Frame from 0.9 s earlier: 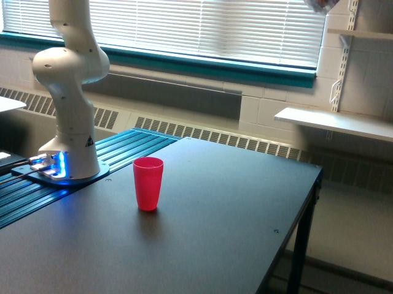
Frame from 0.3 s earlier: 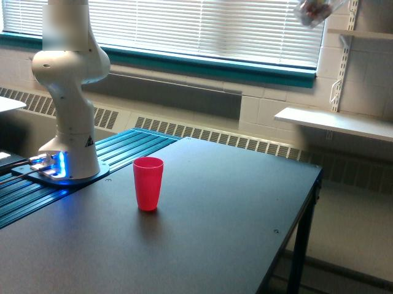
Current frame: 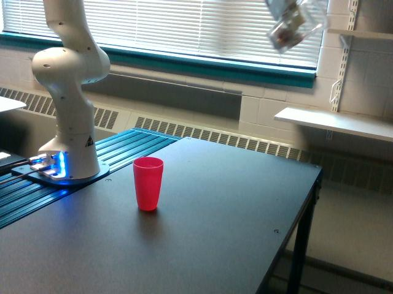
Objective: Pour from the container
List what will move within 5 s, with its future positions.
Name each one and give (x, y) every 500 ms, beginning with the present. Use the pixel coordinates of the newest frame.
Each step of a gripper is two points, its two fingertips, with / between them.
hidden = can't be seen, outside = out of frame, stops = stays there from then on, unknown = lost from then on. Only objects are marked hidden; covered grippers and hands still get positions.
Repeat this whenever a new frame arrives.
clear plastic cup: (298, 26) (258, 41) (224, 60) (204, 69) (185, 79) (166, 83) (150, 90) (141, 96) (130, 106) (123, 116) (122, 127)
small reddish pieces: (286, 36) (248, 52) (214, 70) (194, 77) (176, 86) (157, 89) (140, 95) (131, 100) (120, 110) (116, 120) (129, 138)
gripper: (301, 24)/(300, 25) (259, 44)/(259, 44) (226, 63)/(226, 64) (206, 73)/(206, 73) (187, 82)/(187, 83) (171, 86)/(171, 86) (153, 92)/(154, 92) (144, 97)/(145, 97) (133, 107)/(134, 107) (125, 116)/(126, 116) (123, 128)/(123, 128)

